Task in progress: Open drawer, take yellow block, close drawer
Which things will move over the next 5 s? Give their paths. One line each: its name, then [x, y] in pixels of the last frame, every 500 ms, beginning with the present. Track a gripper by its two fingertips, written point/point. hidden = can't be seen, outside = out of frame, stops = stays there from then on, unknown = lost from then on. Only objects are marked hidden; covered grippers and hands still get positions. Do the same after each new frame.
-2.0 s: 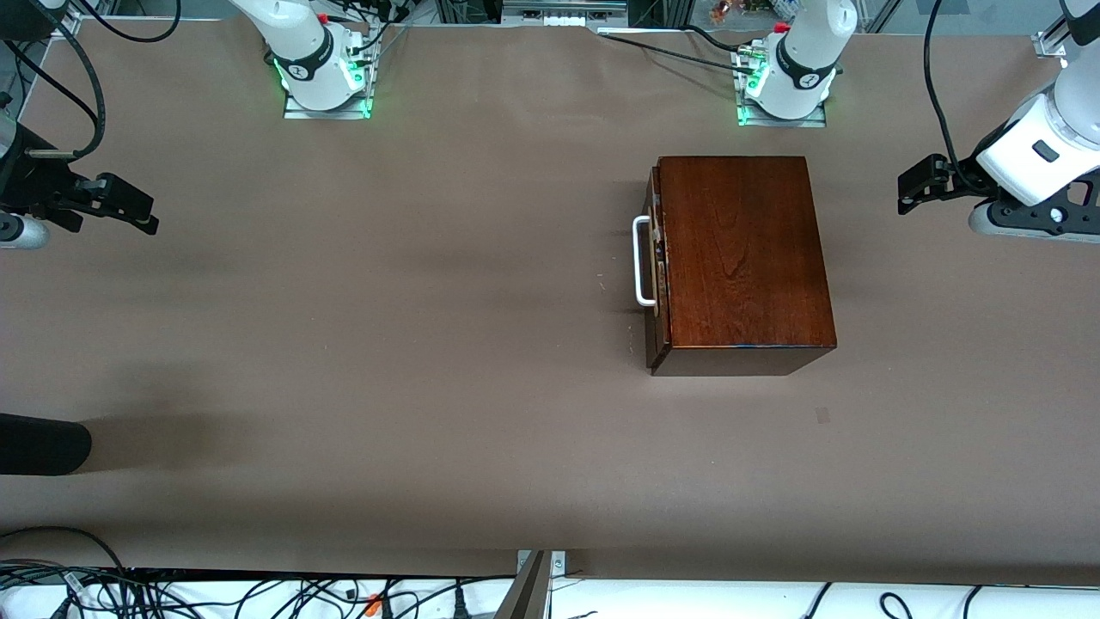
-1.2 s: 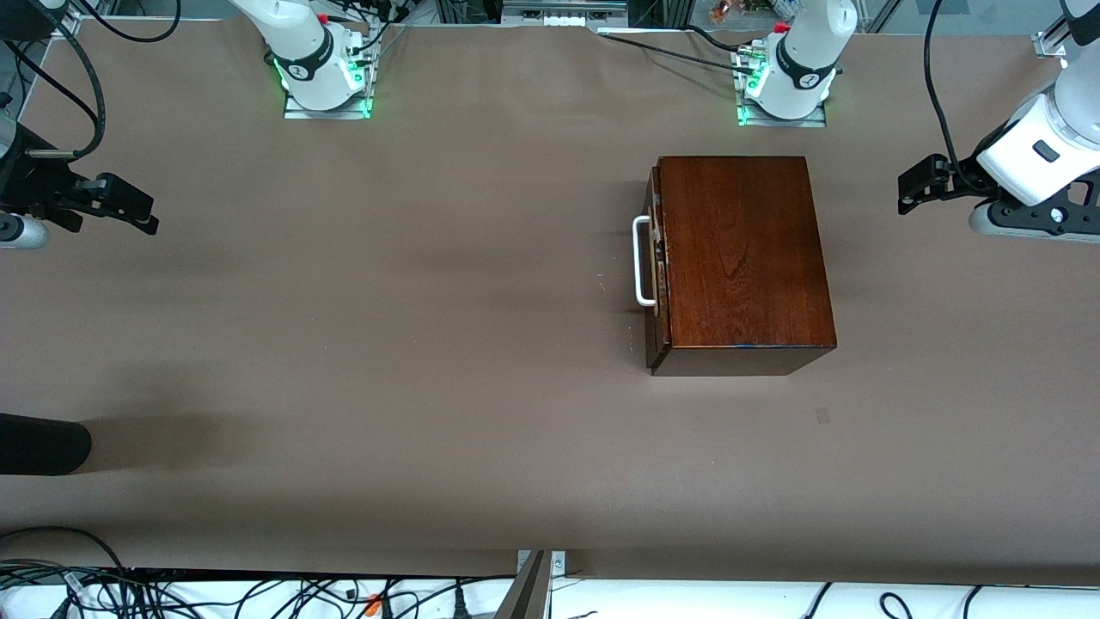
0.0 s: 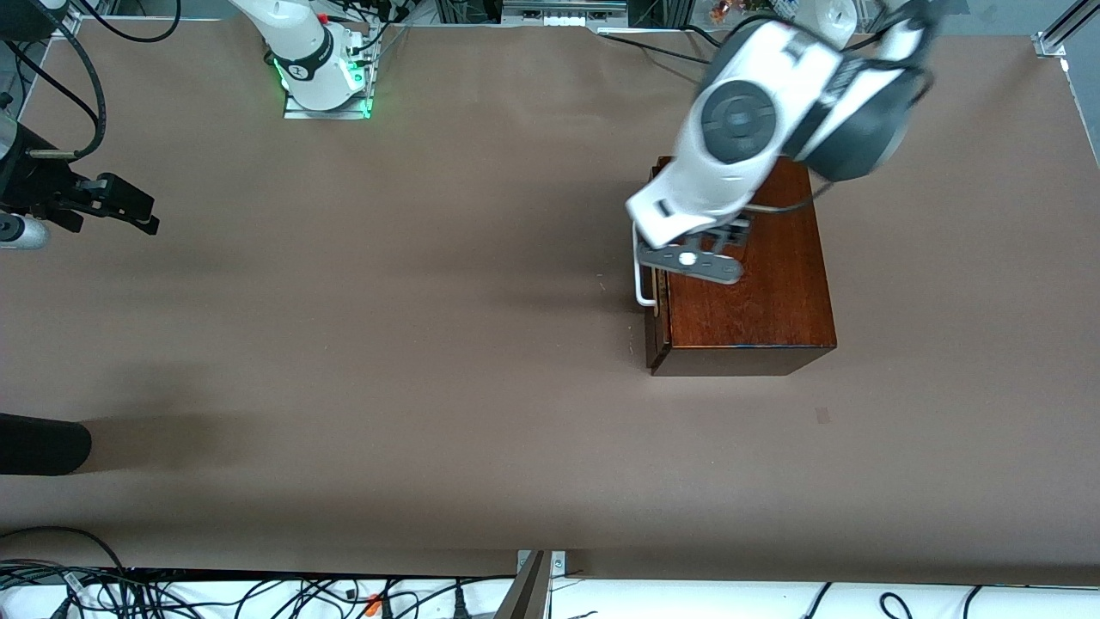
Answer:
wooden drawer with white handle: [729, 265] [729, 265] [729, 265] [729, 265] [728, 265] [723, 265] [714, 265] [698, 265] [687, 265] [681, 265] [674, 265]
yellow block: hidden hidden hidden hidden hidden hidden [665, 236] [651, 236] [641, 236] [635, 236] [629, 236]
robot's left gripper: [656, 227]/[714, 240] [594, 240]/[644, 248] [588, 254]/[635, 257] [594, 254]/[640, 255] [594, 257]/[640, 258] [590, 263]/[636, 262] [578, 267]/[624, 265] [558, 265]/[605, 264] [548, 266]/[595, 264] [546, 266]/[593, 264] [538, 265]/[585, 264]

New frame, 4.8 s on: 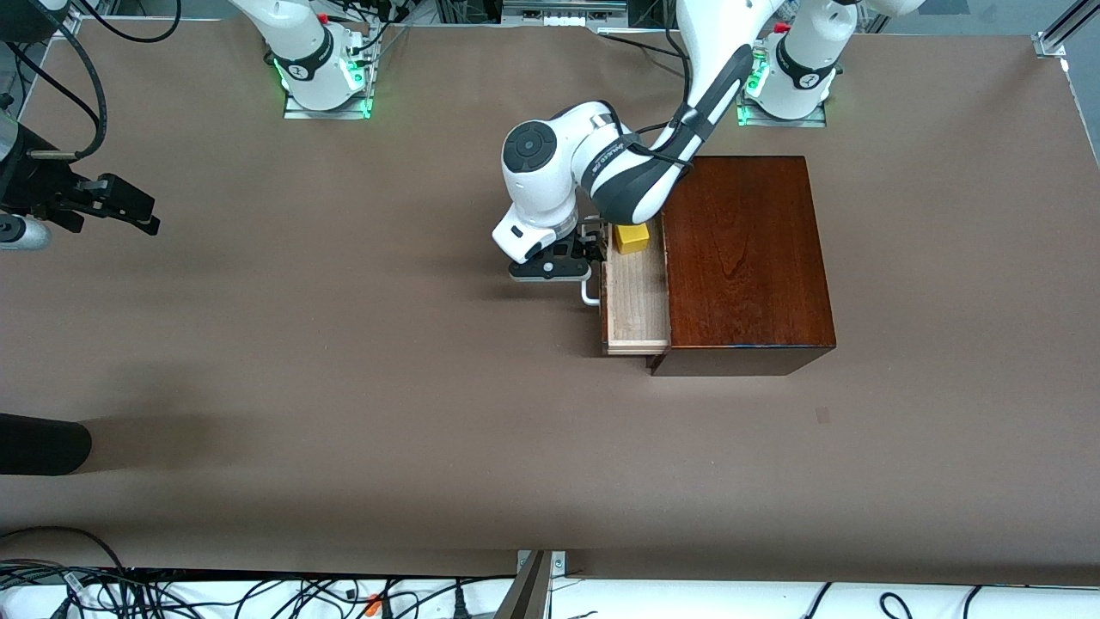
robot's left gripper: [539, 265]/[585, 264] [538, 265]/[585, 265] [528, 262]/[576, 261] [563, 232]/[620, 232] [721, 252]/[789, 250] [825, 261]/[896, 268] [884, 245]/[955, 251] [886, 225]/[956, 231] stops
robot's right gripper: [83, 226]/[153, 228] [84, 226]/[153, 228] [84, 226]/[153, 228] [84, 226]/[153, 228] [165, 211]/[228, 226] [347, 159]/[393, 196] [496, 150]/[523, 195] [585, 165]/[602, 210] [613, 191]/[627, 234] [610, 206]/[624, 247] [610, 212]/[623, 252]

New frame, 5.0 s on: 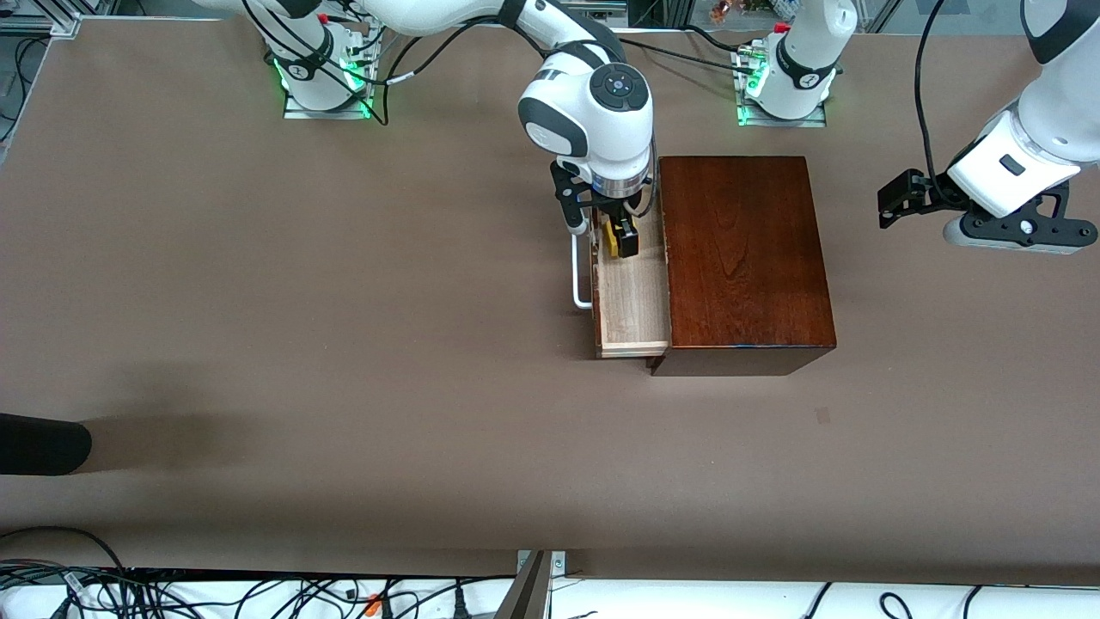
wooden drawer with white handle: [667, 265] [667, 265] [667, 265] [667, 265] [667, 265] [667, 265] [667, 265] [667, 265] [667, 265] [679, 265] [694, 265]
yellow block: [622, 236] [596, 225] [570, 215] [526, 211] [387, 240] [270, 278] [262, 342] [274, 364] [279, 363] stops
robot's left gripper: [884, 222]/[953, 228] [884, 222]/[953, 228] [884, 220]/[953, 226] [883, 218]/[952, 224] [848, 201]/[915, 211] [713, 178]/[768, 204] [605, 183]/[645, 222] [559, 212]/[570, 261] [556, 224]/[553, 270] [566, 236]/[558, 280] [572, 236]/[564, 281]
robot's right gripper: [610, 211]/[623, 252] [615, 227]/[622, 250] [612, 212]/[619, 238] [509, 193]/[528, 222] [348, 228]/[376, 247] [248, 277]/[278, 286] [254, 350]/[281, 351] [260, 369]/[287, 369] [265, 367]/[291, 367] [270, 367]/[296, 366] [259, 364]/[304, 363]

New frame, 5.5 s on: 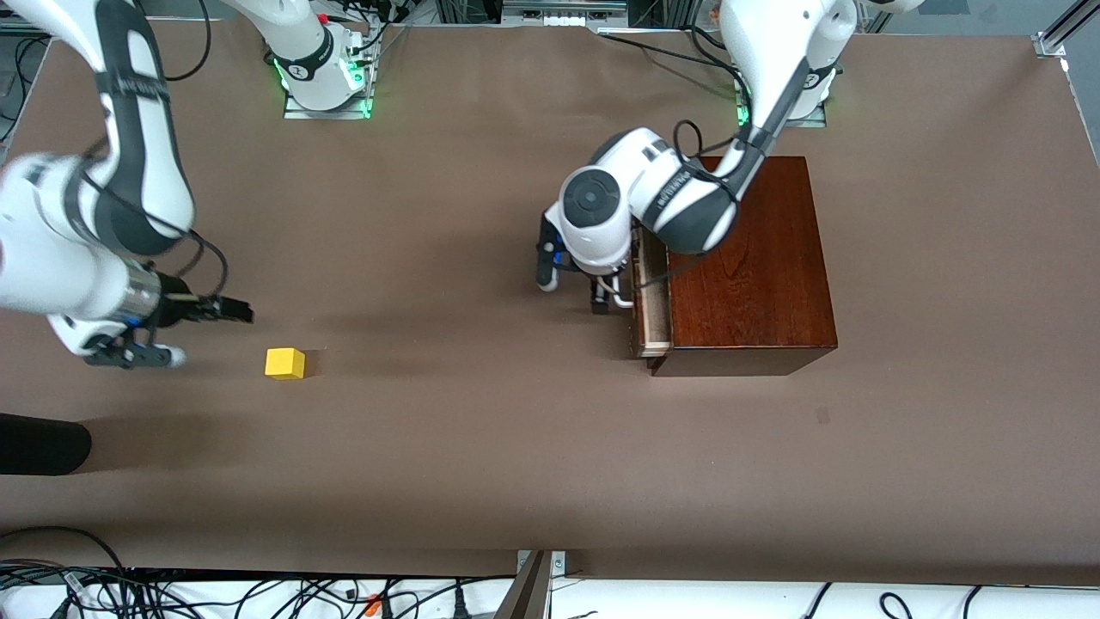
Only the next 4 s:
robot's left gripper: [606, 255]/[603, 302] [622, 264]/[621, 311] [630, 267]/[629, 315] [624, 257]/[634, 308] [690, 222]/[733, 268] [835, 235]/[899, 262] [884, 228]/[954, 229] [907, 231]/[976, 232] [907, 232]/[976, 232]
robot's right gripper: [200, 315]/[249, 317] [126, 248]/[187, 250] [97, 208]/[165, 209] [92, 205]/[160, 207] [85, 204]/[155, 206] stops

